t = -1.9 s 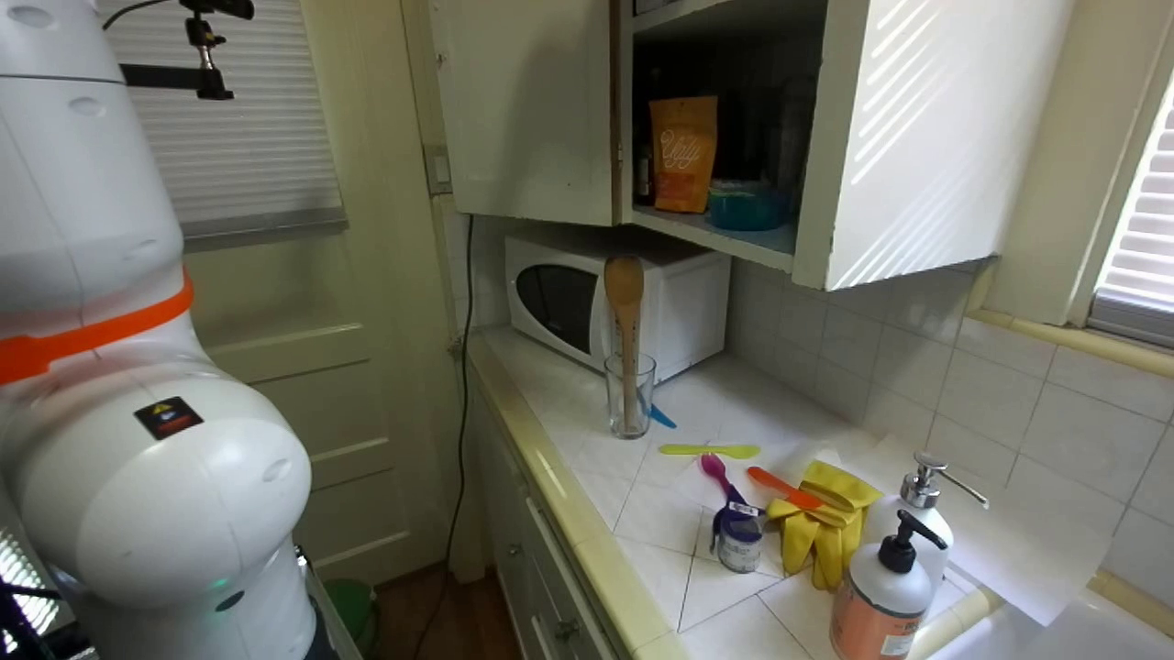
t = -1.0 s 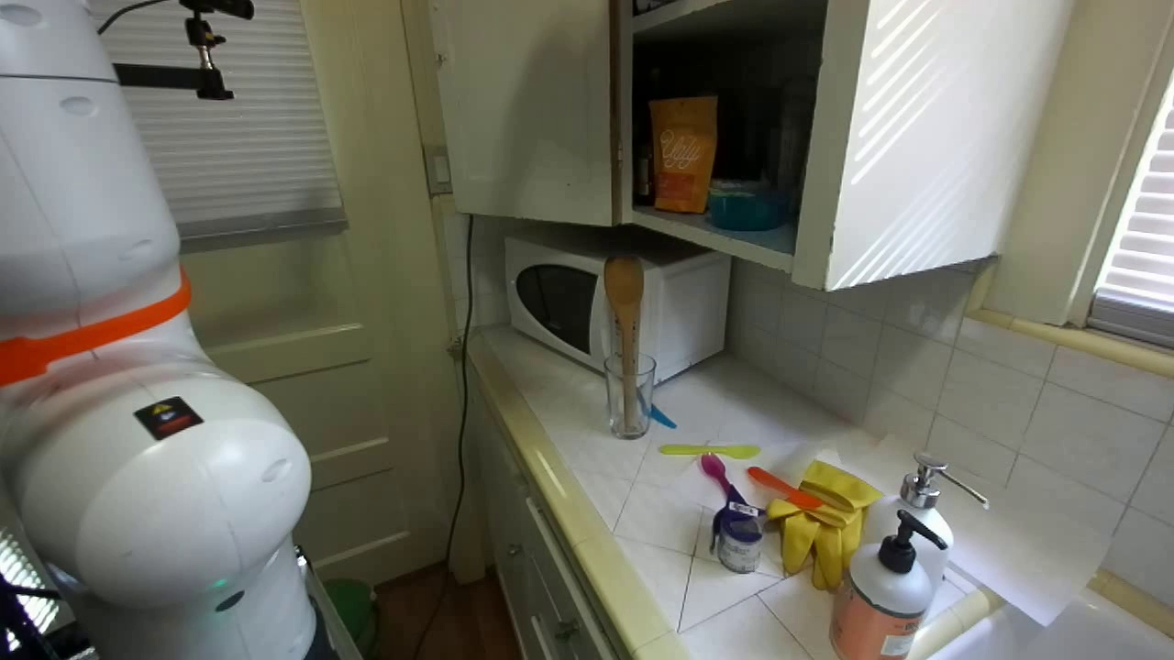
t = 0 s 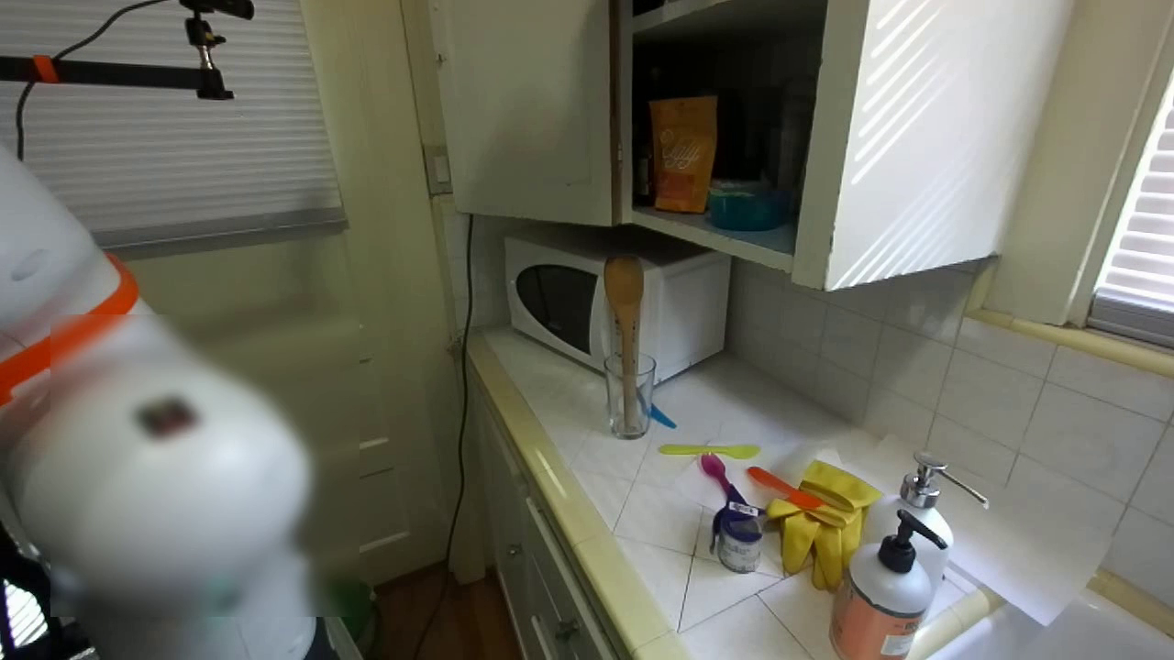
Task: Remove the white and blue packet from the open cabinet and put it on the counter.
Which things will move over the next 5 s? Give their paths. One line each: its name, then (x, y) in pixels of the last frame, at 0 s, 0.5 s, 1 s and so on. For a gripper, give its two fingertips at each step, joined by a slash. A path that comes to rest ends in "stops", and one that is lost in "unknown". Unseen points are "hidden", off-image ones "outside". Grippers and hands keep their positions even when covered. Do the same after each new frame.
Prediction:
white and blue packet: hidden hidden (635, 46) (640, 137) (645, 228) (652, 268) (641, 346) (653, 408) (659, 424) (674, 424) (682, 438)
gripper: outside outside outside (638, 169)/(633, 169) (652, 174)/(647, 174) (659, 194)/(655, 194) (650, 290)/(646, 290) (667, 341)/(663, 341) (672, 359)/(668, 359) (686, 361)/(682, 361) (694, 374)/(686, 373)

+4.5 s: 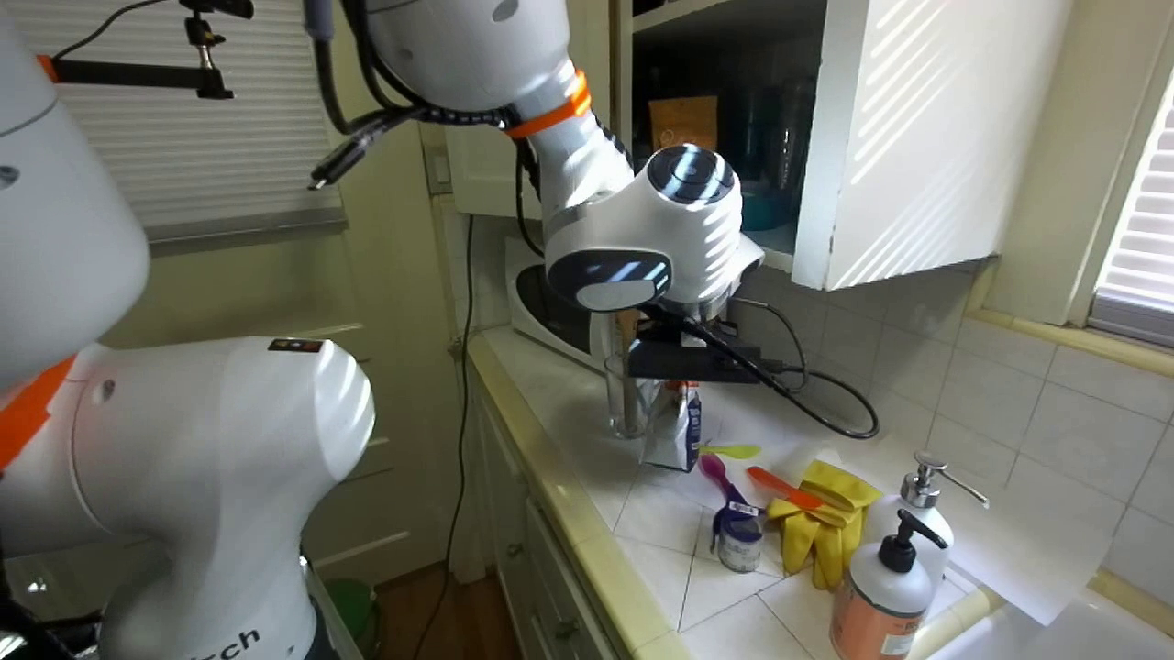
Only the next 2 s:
white and blue packet: (673, 424) (682, 436) (682, 456) stops
gripper: (684, 362)/(680, 361) (693, 374)/(687, 373) (712, 367)/(673, 363) (715, 374)/(656, 360) (731, 384)/(668, 370)

